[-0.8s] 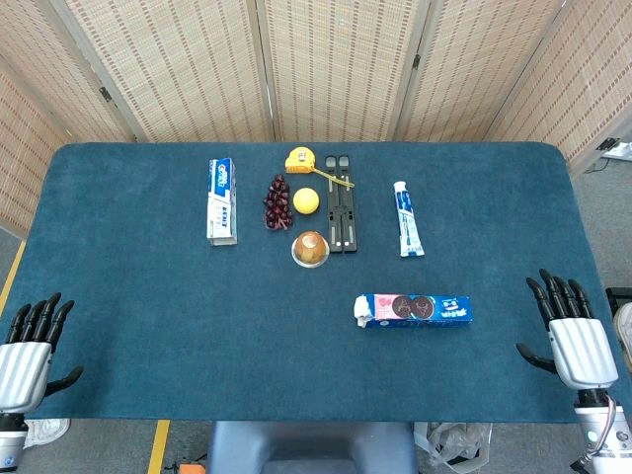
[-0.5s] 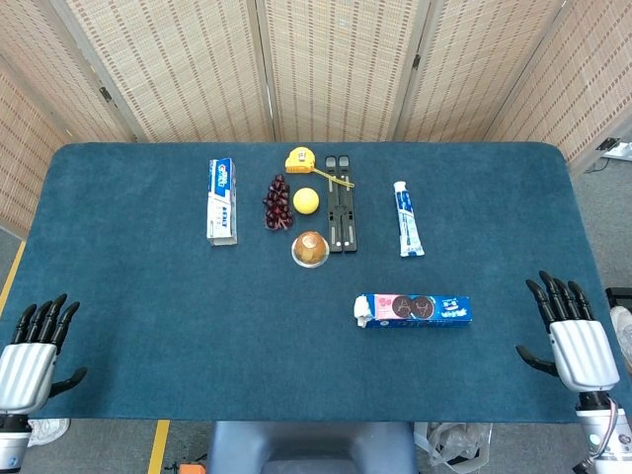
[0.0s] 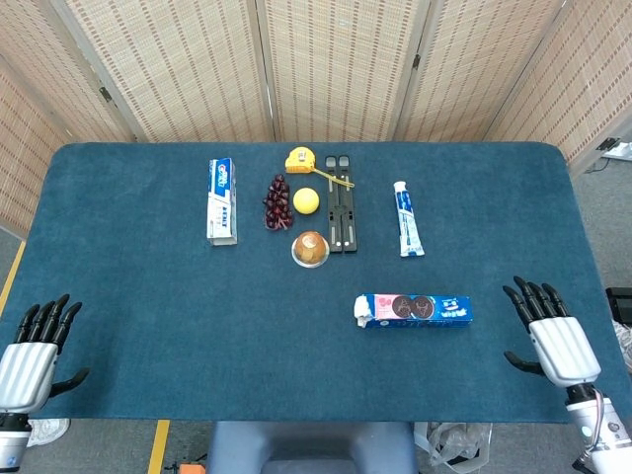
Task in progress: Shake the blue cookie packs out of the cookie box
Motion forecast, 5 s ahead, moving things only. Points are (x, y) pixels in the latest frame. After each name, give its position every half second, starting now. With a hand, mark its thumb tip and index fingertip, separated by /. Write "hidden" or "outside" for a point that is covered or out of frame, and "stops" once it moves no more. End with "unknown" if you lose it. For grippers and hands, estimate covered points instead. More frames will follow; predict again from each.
blue and pink cookie box: (414, 310) (414, 310) (414, 310) (414, 309) (414, 305) (431, 293) (457, 266) (463, 245) (435, 254) (408, 272) (413, 296)
blue cookie pack: hidden hidden hidden hidden hidden hidden (402, 275) (400, 265) (405, 260) stops
blue cookie pack: hidden hidden hidden hidden hidden hidden hidden (434, 258) (442, 275) (451, 292) (453, 291)
left robot hand: (88, 370)/(81, 303) (90, 367)/(84, 301) (91, 367)/(85, 301) (91, 369)/(86, 302) (89, 368)/(83, 302) (91, 365)/(85, 299) (97, 360)/(94, 296) stops
right robot hand: (506, 354)/(505, 287) (500, 340)/(483, 287) (481, 328)/(465, 284) (471, 326)/(459, 287) (465, 317)/(454, 283) (485, 295)/(466, 262) (511, 277)/(487, 243) (519, 274)/(495, 236) (490, 286)/(474, 249) (460, 300)/(452, 259) (469, 308)/(463, 247)

